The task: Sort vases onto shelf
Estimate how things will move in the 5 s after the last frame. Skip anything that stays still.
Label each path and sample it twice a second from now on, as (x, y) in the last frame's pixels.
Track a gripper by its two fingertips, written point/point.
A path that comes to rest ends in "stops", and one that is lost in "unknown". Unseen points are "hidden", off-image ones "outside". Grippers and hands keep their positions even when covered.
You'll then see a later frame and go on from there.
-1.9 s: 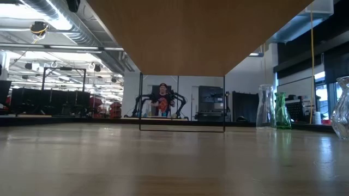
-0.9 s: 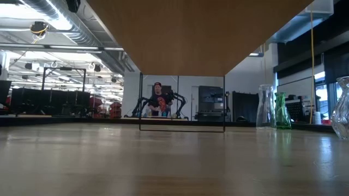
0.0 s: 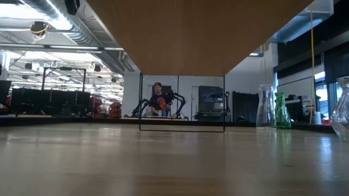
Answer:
round ribbed clear glass vase: (346, 110) (346, 110) (346, 110) (346, 110) (346, 110) (346, 110) (345, 110) (343, 110) (334, 101) hidden hidden
robot's left gripper: outside outside outside (105, 2)/outside (105, 3)/outside (106, 1)/outside outside outside outside outside (103, 2)/outside
robot's right gripper: outside outside outside (238, 9)/(239, 12) (300, 42)/(316, 45) (333, 58)/outside (336, 83)/outside (336, 93)/outside (332, 86)/(333, 86) outside/(305, 0) outside

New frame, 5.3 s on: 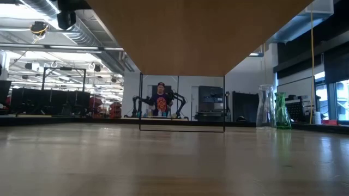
robot's left gripper: (100, 8)/(101, 2) (99, 11)/(99, 6) (95, 19)/(95, 14) (95, 20)/(95, 14) (93, 22)/(94, 16) stops
robot's right gripper: outside outside outside outside outside outside outside outside outside outside (217, 17)/(221, 18)

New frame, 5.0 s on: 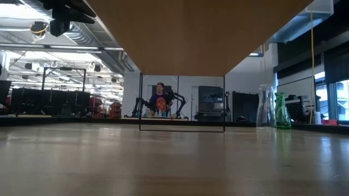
tall smooth clear glass vase: (266, 107) (266, 107) (266, 107) (266, 107) (262, 107) (259, 101) (256, 93) hidden hidden hidden hidden
robot's left gripper: (95, 23)/(96, 18) (94, 23)/(95, 18) (96, 25)/(97, 20) (95, 23)/(96, 18) (95, 23)/(96, 18) (95, 23)/(96, 18) (95, 23)/(96, 18) (95, 23)/(96, 18) (96, 21)/(98, 16) outside outside
robot's right gripper: (217, 17)/(221, 18) (250, 53)/(256, 52) (271, 66)/(278, 67) (264, 80)/(270, 80) (259, 92)/(265, 93) (259, 96)/(261, 96) (259, 86)/(259, 86) (258, 60)/(258, 60) (239, 12)/(239, 12) outside outside

